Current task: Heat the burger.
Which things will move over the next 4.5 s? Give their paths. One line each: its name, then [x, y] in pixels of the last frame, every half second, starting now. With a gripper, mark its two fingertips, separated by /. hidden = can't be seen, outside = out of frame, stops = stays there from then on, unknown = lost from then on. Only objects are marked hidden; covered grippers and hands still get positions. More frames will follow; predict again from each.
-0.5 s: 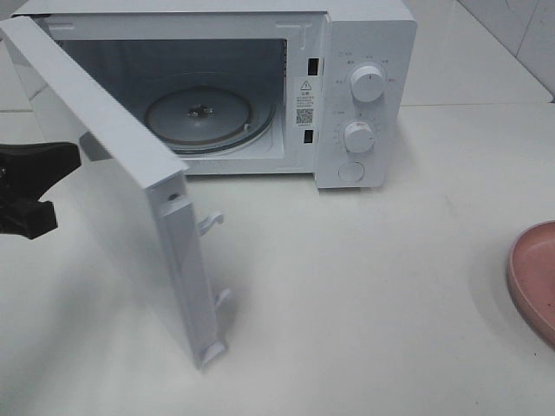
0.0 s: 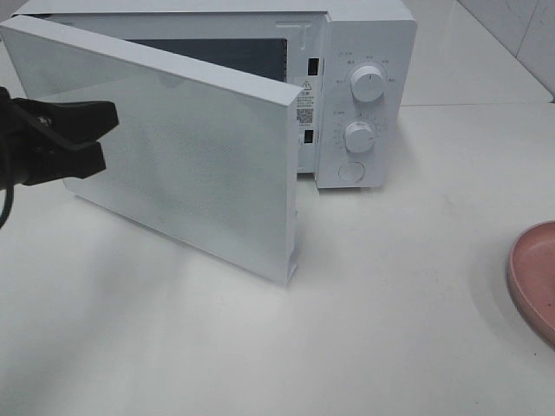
white microwave door: [162, 144] [167, 130] [172, 116] [175, 108] stops
black robot gripper: [115, 115]/[103, 159] [172, 102]/[178, 136] [229, 89]/[253, 113] [268, 75]/[302, 97] [286, 67]/[322, 87] [259, 85]/[290, 105] [189, 128]/[209, 159] outside outside outside

